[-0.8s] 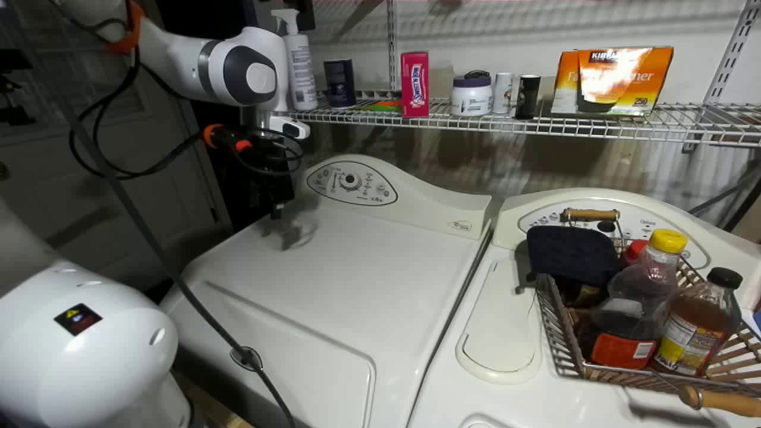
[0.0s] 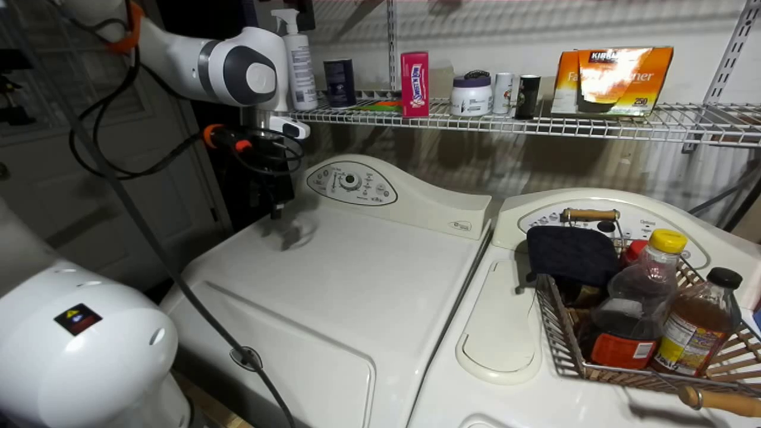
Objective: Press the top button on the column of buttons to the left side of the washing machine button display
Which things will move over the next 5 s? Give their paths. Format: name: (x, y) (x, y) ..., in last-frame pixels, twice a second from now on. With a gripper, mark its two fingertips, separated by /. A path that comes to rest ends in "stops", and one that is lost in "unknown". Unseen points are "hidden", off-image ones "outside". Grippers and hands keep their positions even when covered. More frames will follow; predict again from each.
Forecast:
gripper: (277, 218)/(257, 206) (278, 218)/(258, 206) (305, 197)/(283, 185) (326, 182)/(311, 173) (340, 181)/(337, 179) (354, 182)/(353, 181) (357, 178)/(357, 178) (362, 182)/(362, 182) stops

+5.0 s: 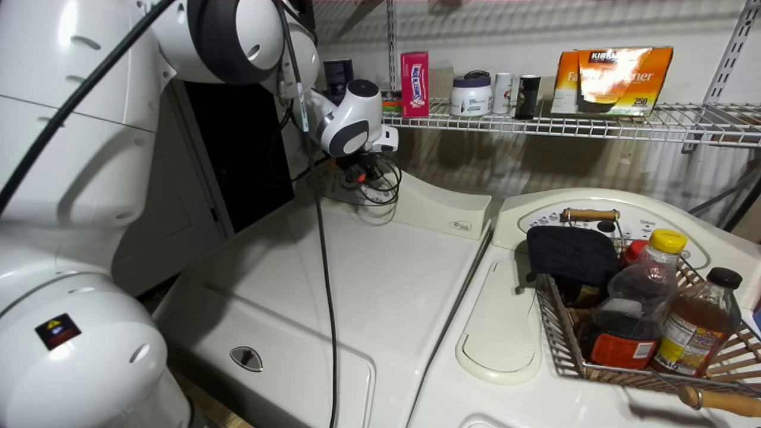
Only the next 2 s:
gripper: (367, 181)/(367, 181) (367, 181)/(367, 181) (368, 181)/(367, 181) (355, 196)/(350, 192) (318, 185)/(309, 178)

